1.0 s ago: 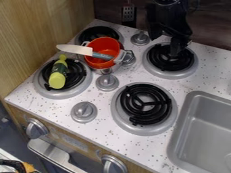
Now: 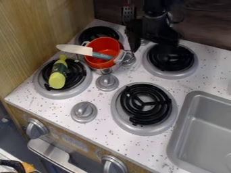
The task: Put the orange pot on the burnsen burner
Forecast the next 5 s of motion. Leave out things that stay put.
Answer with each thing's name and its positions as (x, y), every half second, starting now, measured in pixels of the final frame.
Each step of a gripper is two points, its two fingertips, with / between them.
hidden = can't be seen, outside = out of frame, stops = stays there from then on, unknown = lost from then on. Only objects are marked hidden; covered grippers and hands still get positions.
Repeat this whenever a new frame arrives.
orange pot: (104, 54) (104, 54) (104, 54) (104, 54) (104, 54) (103, 53) (102, 53) (102, 53) (102, 53) (102, 52) (105, 48)
toy knife with blue handle: (84, 52) (84, 52) (84, 52) (84, 52) (84, 52) (84, 51) (82, 49) (80, 51) (81, 51) (82, 51) (86, 45)
steel pot: (105, 59) (105, 59) (105, 59) (105, 59) (105, 59) (105, 59) (101, 59) stops
black robot gripper: (134, 52)/(164, 61) (118, 44)/(147, 47) (105, 43)/(131, 42) (99, 48)/(124, 45) (98, 49)/(122, 46) (99, 50)/(122, 47) (103, 56)/(126, 53) (107, 59)/(126, 55) (111, 57)/(125, 54) (116, 54)/(122, 52) (122, 47)/(127, 45)

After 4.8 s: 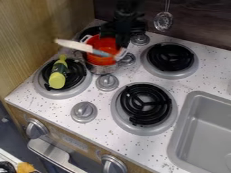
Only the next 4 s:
orange pot: (103, 49) (109, 45) (118, 46) (134, 56) (139, 69) (141, 84) (144, 93) (145, 93) (146, 93)
toy knife with blue handle: (84, 47) (88, 41) (96, 42) (110, 55) (116, 69) (120, 85) (125, 95) (127, 92) (127, 91)
black robot gripper: (119, 49)/(124, 48) (126, 43)/(131, 41) (136, 43)/(142, 41) (152, 53)/(158, 51) (157, 66)/(163, 64) (160, 80)/(165, 78) (162, 88)/(169, 85) (153, 78)/(173, 74) (147, 72)/(176, 68)

